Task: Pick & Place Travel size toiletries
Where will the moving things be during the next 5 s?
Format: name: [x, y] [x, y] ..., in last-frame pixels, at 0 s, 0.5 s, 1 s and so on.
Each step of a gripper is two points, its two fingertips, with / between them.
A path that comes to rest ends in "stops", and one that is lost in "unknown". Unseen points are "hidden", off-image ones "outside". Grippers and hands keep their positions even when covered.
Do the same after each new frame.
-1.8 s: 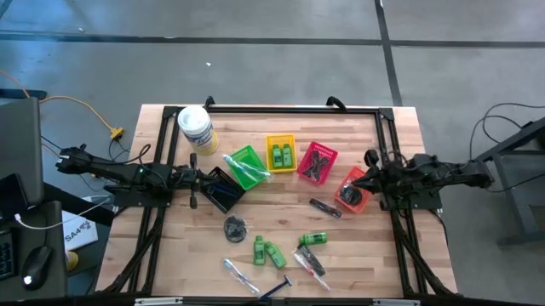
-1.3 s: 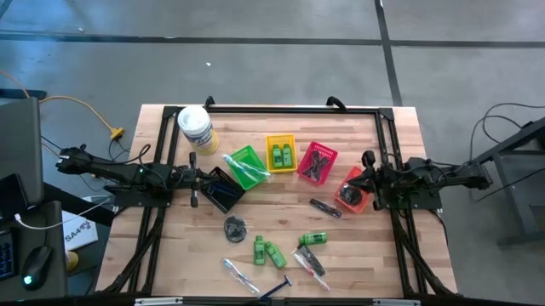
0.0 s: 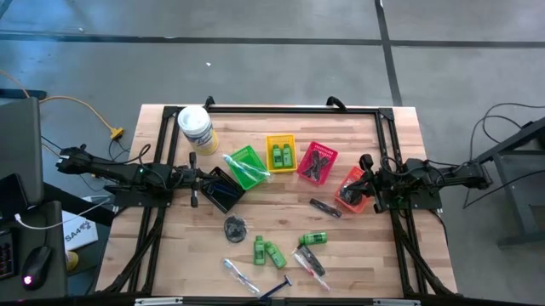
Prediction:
robot's left gripper: [220, 180]/[220, 180] [220, 180]/[220, 180] [220, 180]/[220, 180] [220, 182]/[220, 182] [220, 182]/[220, 182] [222, 187]/[222, 187] [241, 193]/[240, 199] [241, 209]/[237, 218] [243, 214]/[239, 223] [241, 212]/[237, 220] [240, 217]/[240, 218]

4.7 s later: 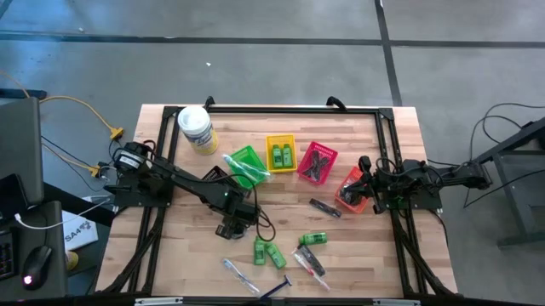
black shower cap in clear wrapper: [237, 229] [245, 227] [247, 218] [241, 200] [240, 186] [243, 181] [245, 179] [266, 177] [288, 163] stops
robot's left gripper: [241, 213]/[238, 219] [244, 218]/[244, 219] [252, 204]/[252, 204] [236, 186]/[236, 186] [232, 177]/[232, 177] [238, 175]/[238, 175] [238, 171]/[238, 171] [258, 168]/[258, 168] [279, 156]/[279, 156] [285, 156]/[285, 156] [285, 156]/[285, 156]
robot's right gripper: [346, 189]/[346, 189] [346, 189]/[346, 189] [346, 190]/[346, 190] [346, 190]/[346, 190] [346, 191]/[346, 191] [346, 191]/[346, 191] [346, 190]/[346, 190] [346, 184]/[346, 184] [337, 180]/[336, 168] [312, 178]/[314, 159] [290, 175]/[294, 156]

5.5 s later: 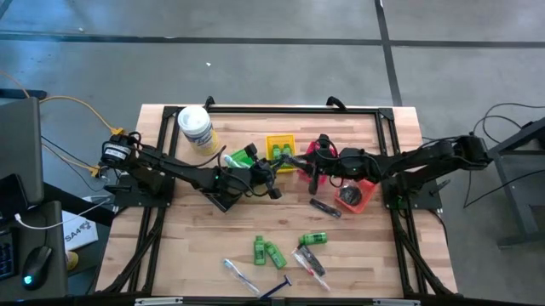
black shower cap in clear wrapper: [292, 162] [291, 165] [301, 166] [317, 168] [328, 171] [340, 174] [347, 174] [348, 170] [349, 171] [349, 183] [350, 188]
robot's left gripper: [285, 157]/[285, 157] [282, 166]/[283, 169] [247, 178]/[249, 183] [247, 190]/[247, 190] [228, 184]/[228, 184] [225, 186]/[225, 186] stops
robot's right gripper: [291, 163]/[291, 160] [290, 165]/[291, 164] [304, 165]/[304, 163] [325, 167]/[325, 165] [347, 173]/[347, 171] [358, 172]/[358, 171] [350, 176]/[350, 174] [349, 165]/[349, 164] [351, 167]/[351, 166] [352, 184]/[352, 182] [351, 188]/[351, 186]

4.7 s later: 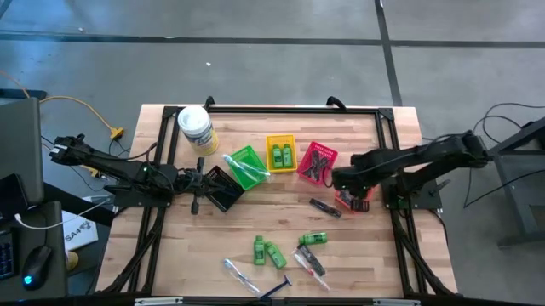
robot's left gripper: [225, 188]/[225, 188] [224, 188]/[224, 188] [224, 186]/[224, 186] [225, 186]/[225, 186] [222, 179]/[222, 179] [222, 180]/[222, 180] [222, 180]/[222, 180] [221, 174]/[221, 174] [218, 171]/[218, 171] stops
robot's right gripper: [353, 189]/[353, 188] [350, 187]/[350, 186] [354, 185]/[354, 176] [358, 178]/[359, 167] [331, 180]/[331, 177] [341, 183]/[341, 183] [352, 182]/[352, 182] [358, 182]/[358, 181] [359, 184]/[359, 184] stops

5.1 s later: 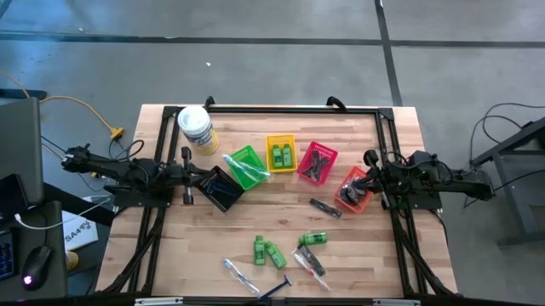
robot's right gripper: [354, 186]/[354, 186] [354, 186]/[354, 186] [352, 188]/[352, 188] [352, 188]/[352, 188] [352, 188]/[352, 188] [351, 187]/[351, 187] [351, 187]/[351, 187] [341, 187]/[341, 187] [335, 185]/[335, 185] [333, 189]/[333, 188] [313, 190]/[313, 190]

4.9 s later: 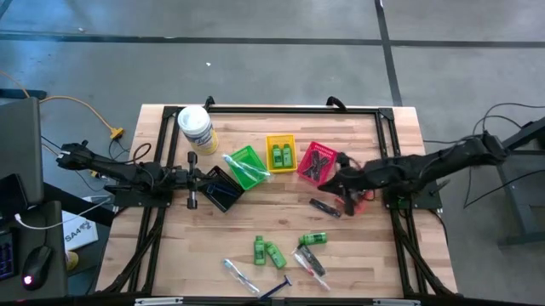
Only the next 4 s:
small green bottle: [313, 239] [313, 239] [313, 239] [313, 239] [313, 237] [312, 217] [333, 190] [350, 183] [348, 182]
robot's right gripper: [317, 189]/[317, 189] [312, 222]/[311, 214] [316, 244]/[313, 229] [315, 245]/[312, 231] [315, 242]/[313, 235] [312, 223]/[310, 215] [330, 197]/[328, 189] [346, 189]/[343, 180] [344, 189]/[342, 180]

